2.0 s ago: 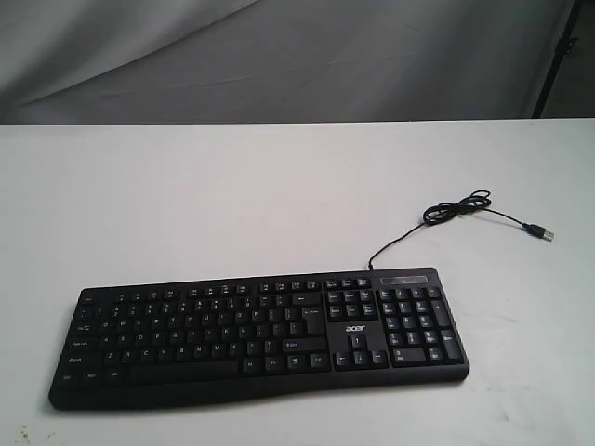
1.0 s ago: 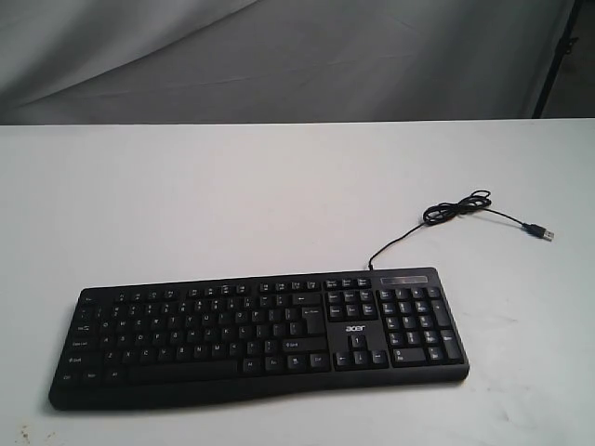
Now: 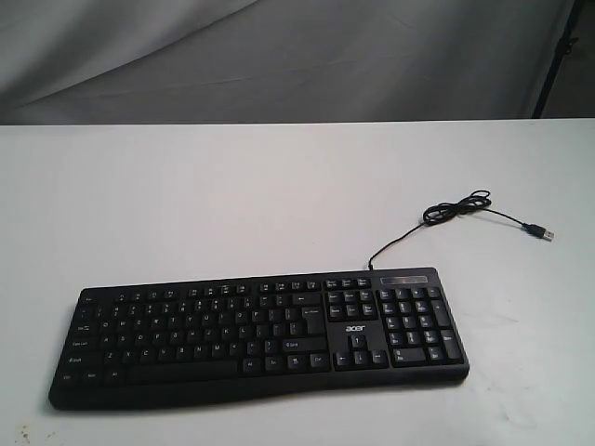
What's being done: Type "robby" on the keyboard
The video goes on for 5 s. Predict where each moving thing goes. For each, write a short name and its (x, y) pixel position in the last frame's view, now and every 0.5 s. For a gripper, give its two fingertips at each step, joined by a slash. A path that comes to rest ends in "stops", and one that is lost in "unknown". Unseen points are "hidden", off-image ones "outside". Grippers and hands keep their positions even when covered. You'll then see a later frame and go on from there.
robot's right gripper: outside (318, 169)/(318, 169) (178, 245)/(178, 245) (140, 294)/(140, 294) (140, 307)/(140, 307) (140, 307)/(140, 307) (145, 317)/(145, 317) (149, 323)/(149, 323) (144, 315)/(144, 315) (216, 305)/(216, 305) (235, 307)/(235, 307)

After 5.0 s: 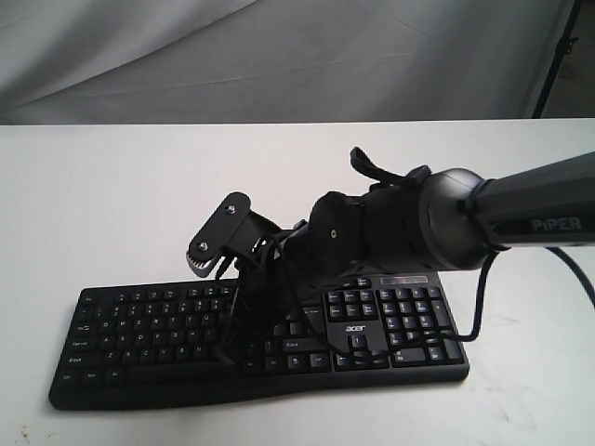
robot's right gripper: (235, 307)/(235, 307) (238, 314)/(238, 314) (209, 296)/(209, 296) (173, 336)/(173, 336) (170, 349)/(170, 349) (174, 354)/(174, 354) (167, 341)/(167, 341) (174, 351)/(174, 351) (163, 313)/(163, 313) (155, 304)/(155, 304) (179, 305)/(179, 305)

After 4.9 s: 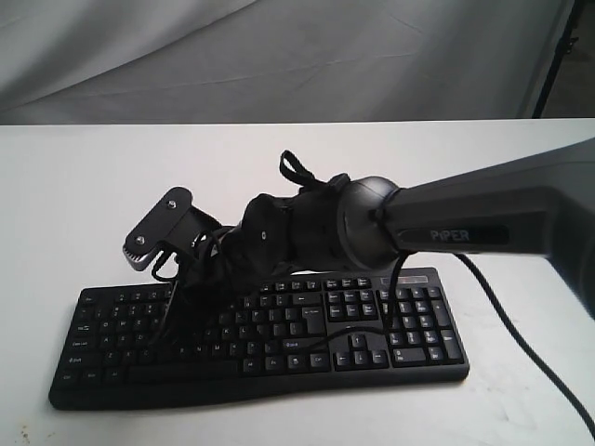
robot's right gripper: (177, 301)/(177, 301) (181, 313)/(181, 313) (186, 320)/(186, 320) (184, 317)/(184, 317) (179, 279)/(179, 279) (290, 244)/(290, 244) (307, 226)/(307, 226) (323, 200)/(323, 200) outside outside outside

